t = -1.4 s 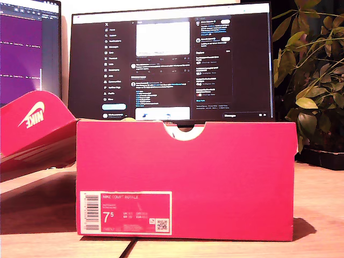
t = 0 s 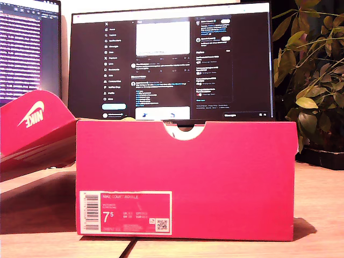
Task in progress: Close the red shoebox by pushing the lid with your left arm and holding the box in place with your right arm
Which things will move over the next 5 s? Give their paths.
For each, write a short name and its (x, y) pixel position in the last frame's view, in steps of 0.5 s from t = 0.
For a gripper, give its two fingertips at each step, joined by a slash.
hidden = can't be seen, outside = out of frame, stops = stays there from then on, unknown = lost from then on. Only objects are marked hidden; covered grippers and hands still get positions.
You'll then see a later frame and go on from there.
red shoebox lid: (23, 139) (23, 139) (23, 139) (23, 139) (23, 139) (23, 139) (24, 129) (26, 115) (38, 87) (55, 65) (78, 54)
right gripper: outside outside (325, 70)/(328, 73) (317, 104)/(321, 108) (288, 150)/(292, 153) (273, 165)/(277, 169) stops

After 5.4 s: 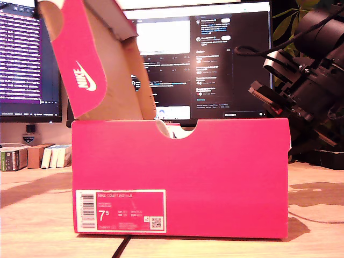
red shoebox lid: (97, 51) (186, 73) (190, 91) (189, 120) (188, 134) (187, 139) (187, 142) stops
right gripper: (271, 164)/(275, 168) (272, 164)/(276, 167) (281, 155)/(285, 159) (281, 125)/(285, 129) (252, 109)/(256, 111) (236, 114)/(240, 116) (255, 57)/(259, 59) outside outside outside outside

